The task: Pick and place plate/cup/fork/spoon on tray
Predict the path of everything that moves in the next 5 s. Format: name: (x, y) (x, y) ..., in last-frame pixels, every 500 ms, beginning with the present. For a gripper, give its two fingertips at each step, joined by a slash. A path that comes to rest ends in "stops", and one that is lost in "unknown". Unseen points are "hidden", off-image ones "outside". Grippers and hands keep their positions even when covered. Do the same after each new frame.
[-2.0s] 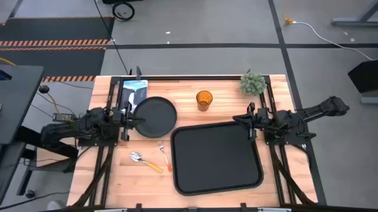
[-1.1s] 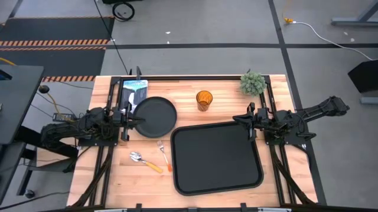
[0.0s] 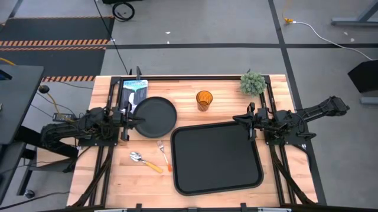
amber cup: (204, 101) (204, 101) (204, 101) (204, 101) (204, 101) (204, 101) (204, 101) (204, 101) (204, 106) (211, 120) (216, 131)
left gripper: (145, 121)/(145, 120) (145, 113)/(145, 112) (161, 109)/(161, 108) (179, 107)/(182, 102) (197, 104)/(202, 96) (197, 103)/(203, 96) (197, 107)/(203, 100) (197, 108)/(202, 102) (199, 112)/(202, 109) (205, 123)/(208, 121) (210, 134)/(213, 131)

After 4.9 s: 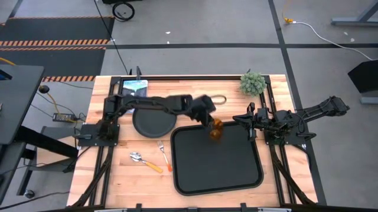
amber cup: (216, 130) (216, 134) (216, 137) (216, 137) (219, 137) (228, 136) (236, 135) (239, 131) (240, 130) stops
left gripper: (210, 132)/(212, 130) (210, 138)/(214, 135) (210, 140)/(215, 136) (203, 146)/(207, 143) (205, 152)/(209, 150) (214, 149)/(217, 146) (225, 143)/(226, 140) (233, 135)/(233, 132) (235, 132)/(235, 129) (237, 128)/(237, 126) (224, 133)/(224, 131)

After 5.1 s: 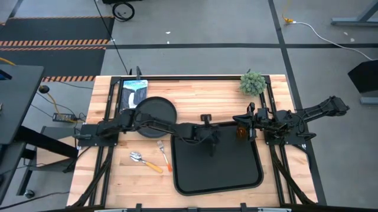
round black plate: (155, 117) (155, 117) (155, 117) (155, 117) (155, 117) (159, 114) (159, 114) (162, 113) (164, 113) (168, 113) (177, 115)
left gripper: (220, 135)/(220, 132) (181, 141)/(184, 138) (155, 115)/(159, 111) (147, 103)/(151, 98) (145, 104)/(150, 97) (145, 105)/(149, 98) (146, 105)/(148, 102) (148, 105)/(150, 102) (150, 105)/(152, 102) (153, 106)/(155, 103) (162, 106)/(164, 103)

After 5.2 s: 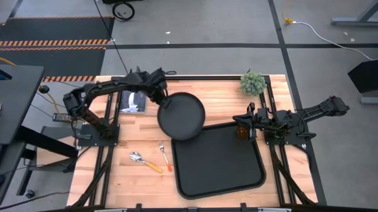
round black plate: (181, 116) (203, 142) (217, 155) (220, 158) (221, 158) (226, 161) (227, 162) (230, 162) (234, 163) (234, 162) (230, 160)
black tray: (218, 160) (218, 160) (218, 160) (218, 160) (218, 160) (218, 160) (218, 160) (218, 160) (218, 160) (216, 158) (212, 154)
left gripper: (165, 107)/(168, 104) (188, 129)/(191, 127) (204, 142)/(207, 139) (203, 147)/(207, 145) (196, 153)/(200, 150) (198, 165)/(203, 163) (196, 165)/(201, 164) (192, 161)/(198, 160) (188, 156)/(195, 155) (184, 150)/(191, 149) (182, 143)/(188, 142)

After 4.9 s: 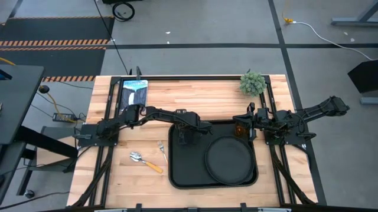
orange-handled fork: (165, 155) (165, 155) (165, 155) (165, 155) (165, 155) hidden hidden hidden (161, 158) (157, 155) (158, 150)
left gripper: (182, 144)/(188, 143) (181, 142)/(188, 141) (178, 142)/(187, 140) (168, 146)/(177, 145) (161, 151)/(170, 150) (159, 154)/(168, 152) (158, 157)/(167, 154) (158, 159)/(166, 156) (159, 159)/(164, 158) (156, 156)/(159, 156) (156, 151)/(159, 151)

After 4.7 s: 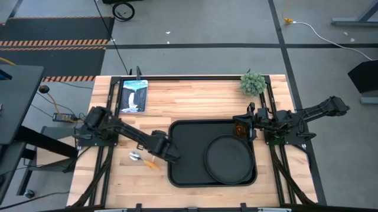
orange-handled fork: (155, 154) (160, 148) (175, 148) (191, 152) (195, 155) stops
left gripper: (154, 154)/(157, 154) (158, 149)/(161, 149) (173, 149)/(176, 149) (189, 153)/(192, 153) (193, 155)/(197, 155) (192, 156)/(199, 156) (191, 157)/(200, 156) (178, 160)/(186, 157) (160, 171)/(166, 164) (154, 166)/(160, 158) (149, 163)/(153, 155)

